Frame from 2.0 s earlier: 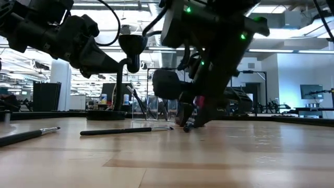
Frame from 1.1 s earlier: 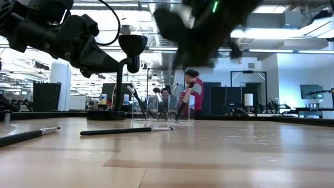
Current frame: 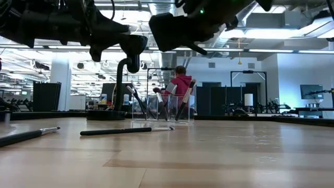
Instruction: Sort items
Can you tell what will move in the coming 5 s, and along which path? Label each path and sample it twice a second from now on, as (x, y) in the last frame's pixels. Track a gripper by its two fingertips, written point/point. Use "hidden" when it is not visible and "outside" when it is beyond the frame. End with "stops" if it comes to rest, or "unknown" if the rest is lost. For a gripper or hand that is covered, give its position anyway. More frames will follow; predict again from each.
large fluffy powder brush: (180, 42) (154, 34) (151, 29) (149, 24) (141, 20) (138, 21) (138, 24) (142, 22) (144, 15) (139, 20) (137, 22)
robot's left gripper: (129, 37)/(129, 31) (130, 39)/(129, 32) (129, 38)/(129, 32) (129, 22)/(127, 15) (129, 22)/(127, 15) (129, 14)/(127, 7) (129, 16)/(128, 9) stops
robot's right gripper: (178, 42)/(182, 41) (151, 33)/(154, 32) outside (154, 1)/(156, 3) (138, 16)/(141, 17) (132, 17)/(134, 17) (129, 19)/(132, 20) (138, 22)/(141, 21) (144, 8)/(147, 8) (134, 20)/(137, 20) (127, 18)/(129, 18)

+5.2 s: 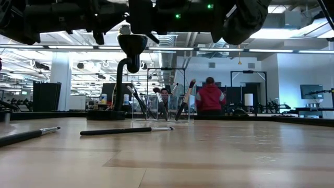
large fluffy powder brush: (136, 22) (132, 43) (130, 67) (132, 90) (132, 95) stops
thin black makeup brush: (127, 131) (127, 131) (127, 131) (127, 131) (127, 131) (127, 131) (127, 131) (122, 130) (116, 125) (118, 112) (125, 117)
robot's left gripper: (130, 15)/(129, 11) (130, 30)/(130, 29) (130, 56)/(131, 56) (132, 76)/(133, 76) (131, 67)/(135, 65) (124, 23)/(121, 14) (121, 21)/(117, 12) (120, 66)/(116, 55) (120, 114)/(118, 108) (120, 117)/(118, 113) (121, 115)/(119, 112)
robot's right gripper: (127, 17)/(130, 17) (133, 18)/(141, 18) (163, 8)/(175, 4) (144, 28)/(154, 30) (130, 70)/(135, 74) (135, 60)/(135, 62) (144, 117)/(142, 116) (149, 141)/(148, 139) (132, 130)/(132, 130) (133, 108)/(133, 108) (138, 115)/(138, 114)

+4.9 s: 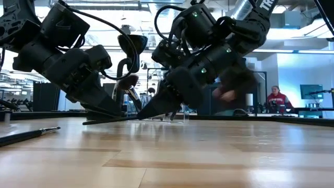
thin black makeup brush: (125, 119) (125, 111) (123, 105) (128, 84) (136, 44) (144, 22) (148, 18) (151, 20) (180, 55) (184, 89) (184, 97)
robot's left gripper: (122, 115)/(120, 112) (121, 115)/(119, 112) (120, 114)/(120, 114) (135, 91)/(134, 91) (147, 36)/(147, 35) (146, 28)/(146, 27) (146, 27)/(145, 26) (147, 33)/(145, 27) (147, 46)/(146, 37) stops
robot's right gripper: (139, 117)/(139, 116) (134, 107)/(134, 106) (134, 106)/(135, 105) (162, 34)/(163, 38) (172, 28)/(171, 33) outside/(151, 8) (151, 8)/(150, 9) (151, 11)/(151, 12) (181, 44)/(181, 44) (178, 81)/(179, 81) (177, 82)/(179, 82)

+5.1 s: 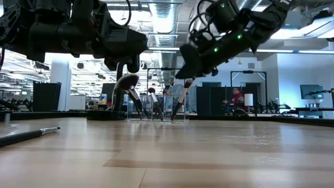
thin black makeup brush: (27, 136) (27, 136) (26, 136) (38, 135) (87, 124) (93, 120) (99, 120) (125, 97) (178, 14) (156, 19) (142, 19)
robot's left gripper: (147, 46)/(146, 38) (113, 72)/(95, 63) (63, 125)/(35, 121) (53, 139)/(34, 140) (76, 126)/(74, 126) (85, 121)/(84, 121) (87, 121)/(85, 121) (115, 105)/(112, 105) (125, 62)/(124, 61) (129, 35)/(128, 32) (138, 22)/(136, 15)
robot's right gripper: (175, 78)/(178, 78) (171, 34)/(174, 38) (169, 17)/(171, 22) (168, 13)/(171, 19) (143, 38)/(145, 44) (108, 111)/(114, 112) (102, 130)/(105, 130) (138, 107)/(138, 107) (181, 18)/(181, 18) (158, 18)/(158, 19) (136, 25)/(136, 26)

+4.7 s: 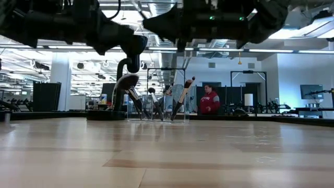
thin black makeup brush: (147, 20) (140, 18) (142, 18) (141, 21) (141, 23) (148, 44) (163, 72) (169, 92) (173, 97) (178, 99) (178, 99)
robot's left gripper: (134, 37)/(134, 32) (139, 18)/(137, 11) (138, 19)/(135, 11) (136, 4)/outside (136, 5)/(136, 3) (137, 28)/(137, 28) (168, 54)/(168, 54) (169, 70)/(170, 70) (168, 66)/(171, 64) (114, 14)/(114, 14) (81, 18)/(81, 18)
robot's right gripper: (144, 23)/(144, 24) (136, 26)/(136, 27) (138, 21)/(138, 22) (138, 26)/(139, 27) (138, 27)/(139, 29) (182, 40)/(183, 41) (184, 38)/(185, 40) (184, 41)/(185, 42) (183, 40)/(185, 42) (223, 2)/(223, 5) (247, 8)/(245, 10)

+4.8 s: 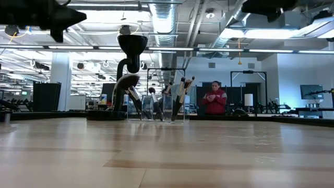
robot's left gripper: (87, 16)/(87, 16) (83, 18)/(83, 18) (84, 35)/(84, 35) (85, 36)/(85, 36) (87, 44)/(87, 44) (88, 50)/(88, 50) stops
robot's right gripper: (241, 6)/(241, 8) (250, 23)/(249, 26) (263, 30)/(261, 33) (266, 36)/(263, 38) stops

